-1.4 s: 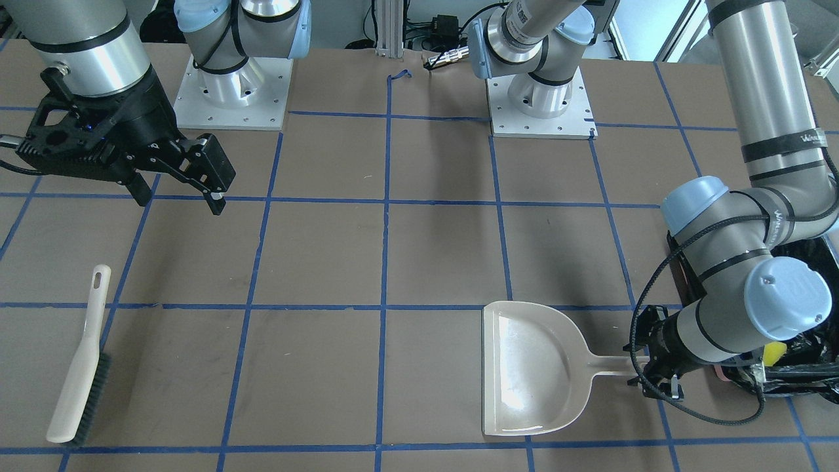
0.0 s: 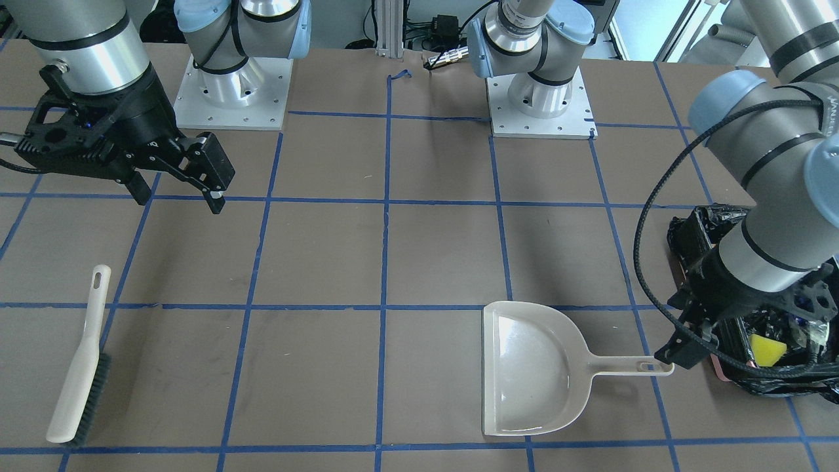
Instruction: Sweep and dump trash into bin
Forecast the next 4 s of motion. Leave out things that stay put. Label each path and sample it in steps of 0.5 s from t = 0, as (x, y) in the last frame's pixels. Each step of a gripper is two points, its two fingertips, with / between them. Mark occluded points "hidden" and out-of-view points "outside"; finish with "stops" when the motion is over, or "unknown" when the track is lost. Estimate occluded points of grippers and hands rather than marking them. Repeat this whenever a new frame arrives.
robot's left gripper: (671, 310)/(661, 360) (633, 273)/(603, 313) (622, 247)/(579, 273) (651, 223)/(594, 235) (655, 207)/(595, 216) (637, 203)/(580, 210) (630, 204)/(573, 209) (635, 213)/(576, 218) (623, 205)/(561, 208)

